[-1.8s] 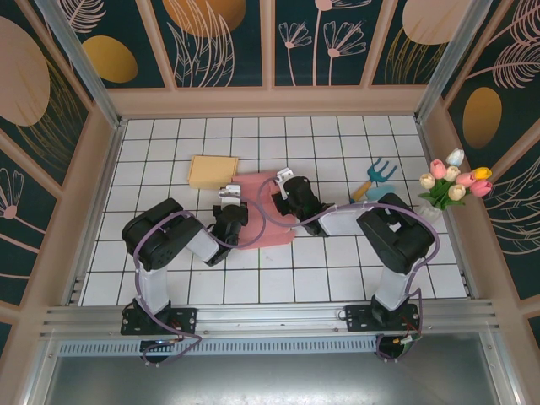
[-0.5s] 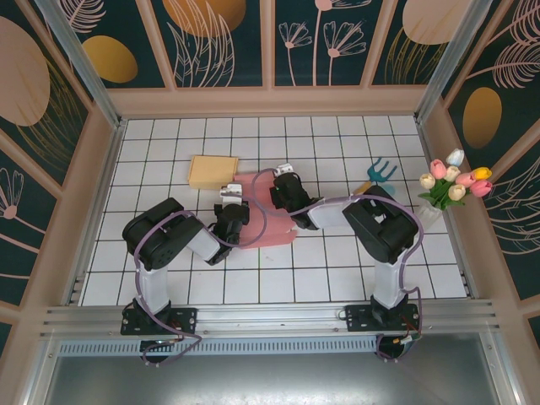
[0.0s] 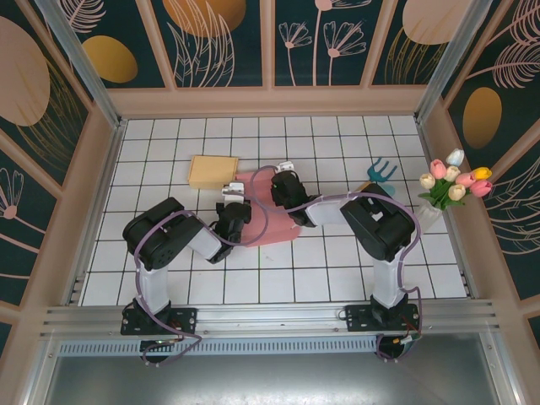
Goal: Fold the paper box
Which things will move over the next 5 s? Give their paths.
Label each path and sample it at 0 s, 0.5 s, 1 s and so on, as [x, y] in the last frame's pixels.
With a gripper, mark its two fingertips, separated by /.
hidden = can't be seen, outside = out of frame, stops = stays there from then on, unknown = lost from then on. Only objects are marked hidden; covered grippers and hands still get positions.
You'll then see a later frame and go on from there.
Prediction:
robot's right gripper: [280, 185]/[290, 183] [290, 183]/[301, 181] [283, 188]/[296, 186] [279, 196]/[294, 193] [282, 181]/[298, 179] [283, 190]/[297, 186] [287, 182]/[299, 181] [294, 182]/[306, 182] [279, 183]/[296, 180] [291, 168]/[308, 168] [283, 172]/[299, 172]

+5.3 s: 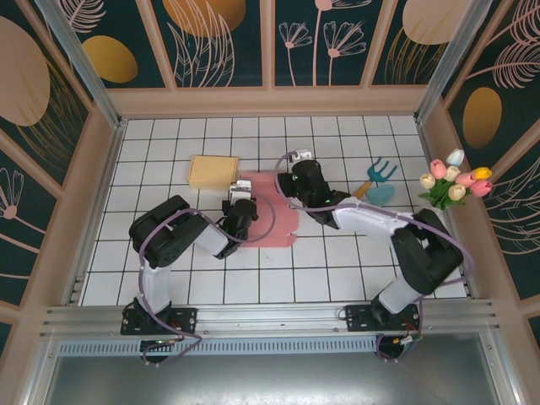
pink paper box: [264, 210] [272, 180] [271, 189] [265, 215] [271, 209] [273, 207] [273, 207] [268, 196] [262, 181] [266, 187] [269, 193]
robot's left gripper: [240, 189]/[241, 189] [249, 160]/[251, 161] [246, 151]/[248, 152] [255, 184]/[256, 186] [263, 173]/[270, 188] [245, 145]/[267, 151] [239, 193]/[261, 187] [259, 187]/[262, 185] [252, 154]/[252, 155] [245, 188]/[245, 188] [251, 190]/[251, 191]
robot's right gripper: [281, 175]/[298, 172] [327, 178]/[347, 177] [342, 180]/[362, 180] [343, 181]/[364, 182] [343, 181]/[363, 182] [338, 183]/[359, 184] [333, 186]/[354, 186] [332, 186]/[353, 186] [328, 187]/[349, 185] [308, 179]/[321, 164] [301, 178]/[307, 160]

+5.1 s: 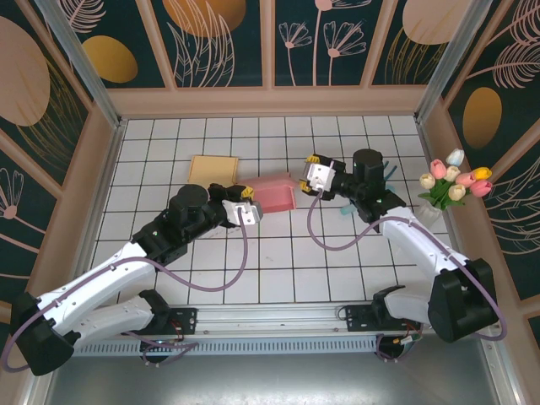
pink paper box: [270, 194] [271, 200] [272, 206] [268, 211] [267, 214] [269, 212] [273, 207] [277, 201] [279, 200] stops
robot's left gripper: [251, 190]/[252, 191] [253, 191]/[253, 191] [254, 193]/[254, 194] [256, 199]/[256, 200] [258, 205]/[258, 205] [253, 174]/[257, 181] [202, 143]/[222, 143] [232, 159]/[251, 154] [247, 172]/[263, 169] [250, 183]/[269, 176] [252, 188]/[271, 179]
robot's right gripper: [300, 180]/[306, 162] [296, 187]/[299, 168] [289, 197]/[290, 180] [286, 205]/[285, 193] [286, 203]/[285, 199] [289, 194]/[289, 192] [302, 188]/[302, 187] [302, 188]/[302, 187] stops

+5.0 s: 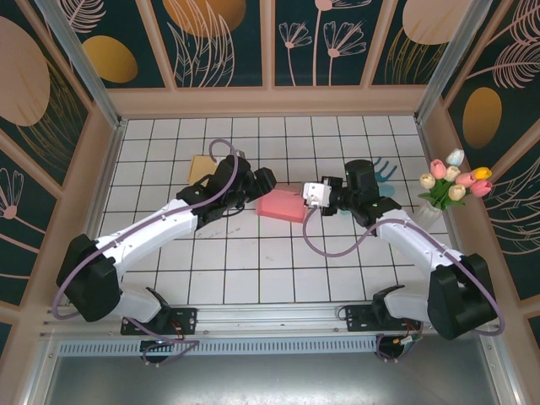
pink paper box: [282, 203] [280, 207] [278, 210] [277, 212] [274, 212] [271, 213] [270, 214] [270, 215] [272, 216] stops
robot's left gripper: [252, 188]/[271, 179] [258, 191]/[271, 183] [253, 205]/[265, 198] [247, 206]/[261, 199] [240, 209]/[255, 203] [227, 217]/[245, 210] [220, 216]/[243, 207] [233, 218]/[254, 209] [238, 225]/[255, 216] [246, 230]/[263, 221] [248, 230]/[264, 219]
robot's right gripper: [304, 192]/[304, 191] [303, 202]/[304, 198] [309, 213]/[310, 198] [303, 198]/[308, 181] [291, 196]/[301, 193] [286, 206]/[300, 204] stops

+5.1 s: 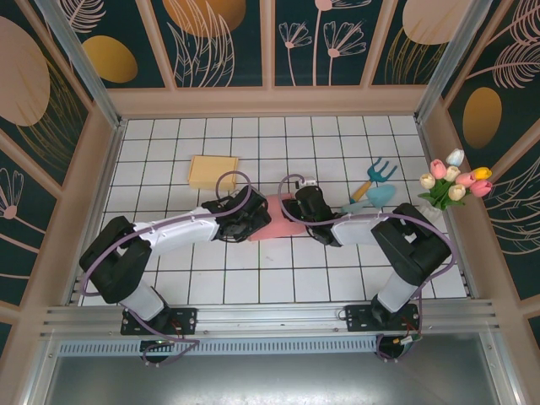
pink paper box: [274, 218] [274, 221] [277, 226] [276, 228] [276, 227] [275, 227] [273, 227] [270, 228] [265, 232] stops
robot's left gripper: [247, 230]/[263, 219] [241, 236]/[261, 223] [248, 240]/[266, 227] [245, 239]/[263, 224] [243, 233]/[262, 219] [239, 233]/[258, 218] [234, 229]/[255, 212] [234, 233]/[254, 217] [235, 233]/[255, 217] [226, 230]/[248, 215] [219, 228]/[242, 216]
robot's right gripper: [287, 203]/[299, 202] [286, 207]/[298, 206] [287, 214]/[298, 214] [284, 216]/[295, 217] [287, 218]/[300, 219] [291, 217]/[305, 216] [290, 222]/[304, 221] [284, 226]/[297, 225] stops

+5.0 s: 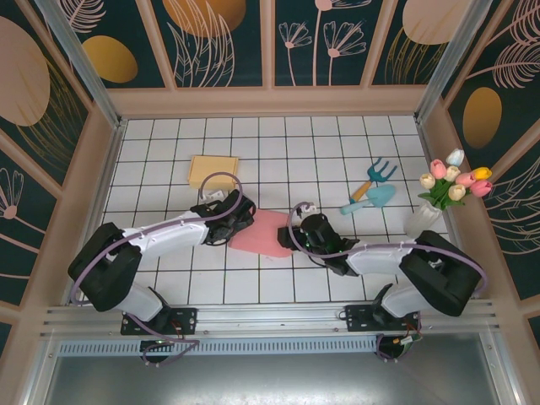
robot's left gripper: [219, 228]/[243, 216] [216, 229]/[240, 218] [216, 231]/[240, 220] [226, 239]/[250, 226] [227, 242]/[251, 228] [227, 245]/[250, 230] [225, 242]/[248, 227] stops
robot's right gripper: [281, 230]/[295, 228] [274, 228]/[288, 226] [274, 228]/[288, 226] [273, 228]/[287, 226] [273, 228]/[286, 226] [270, 226]/[284, 225] [271, 229]/[285, 227] [271, 237]/[286, 233] [271, 247]/[284, 245] [265, 251]/[277, 249] [265, 251]/[275, 249]

